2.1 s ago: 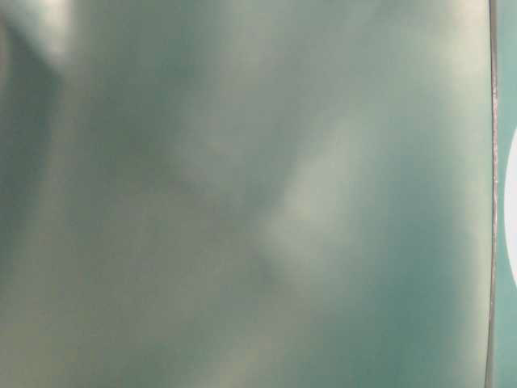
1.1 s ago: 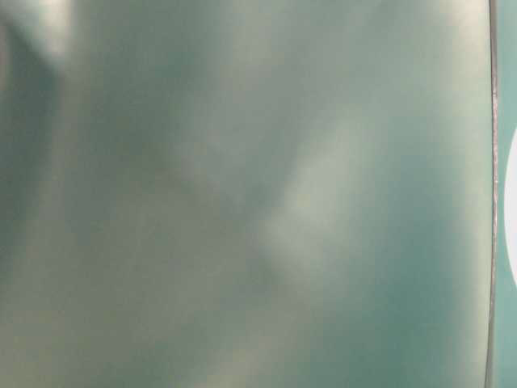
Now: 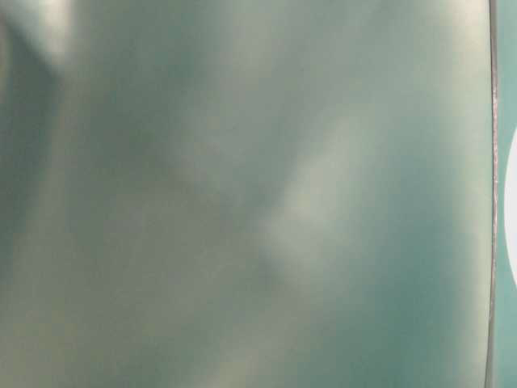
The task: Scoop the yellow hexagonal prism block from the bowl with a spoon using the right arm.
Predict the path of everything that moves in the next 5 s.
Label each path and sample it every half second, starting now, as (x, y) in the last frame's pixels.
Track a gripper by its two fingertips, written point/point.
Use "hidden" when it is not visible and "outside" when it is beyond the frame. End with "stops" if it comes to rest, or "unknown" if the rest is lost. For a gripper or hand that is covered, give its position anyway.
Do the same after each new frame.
red plastic spoon: hidden hidden hidden hidden hidden hidden hidden (494, 95) (488, 92) (484, 102) (484, 100)
robot's right gripper: outside outside outside outside outside outside outside (437, 25)/(440, 42) (440, 58)/(438, 70) (443, 71)/(442, 82) (455, 86)/(450, 96)

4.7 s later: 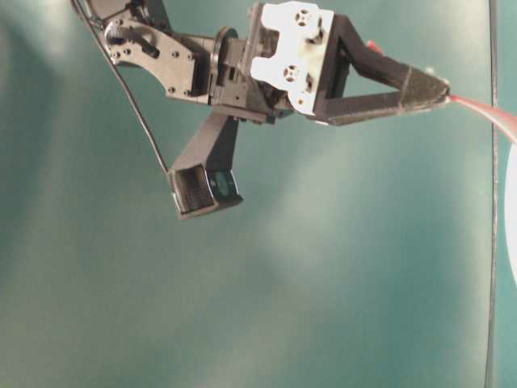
red plastic spoon: (483, 109) (484, 94) (483, 88) (483, 114) (485, 153) (483, 174) (480, 187) (482, 174) (482, 167) (390, 172) (309, 170)
white bowl: (511, 206) (512, 206) (512, 206) (511, 206) (510, 196) (508, 188) (507, 186) (509, 193) (511, 202) stops
robot's right gripper: (439, 84)/(438, 94) (474, 81)/(468, 91) (507, 90)/(497, 100) outside (514, 193)/(501, 192) (502, 212)/(490, 209) (499, 221)/(487, 217) (500, 208)/(487, 205) (502, 192)/(488, 190) (386, 150)/(384, 154) (267, 103)/(276, 112)

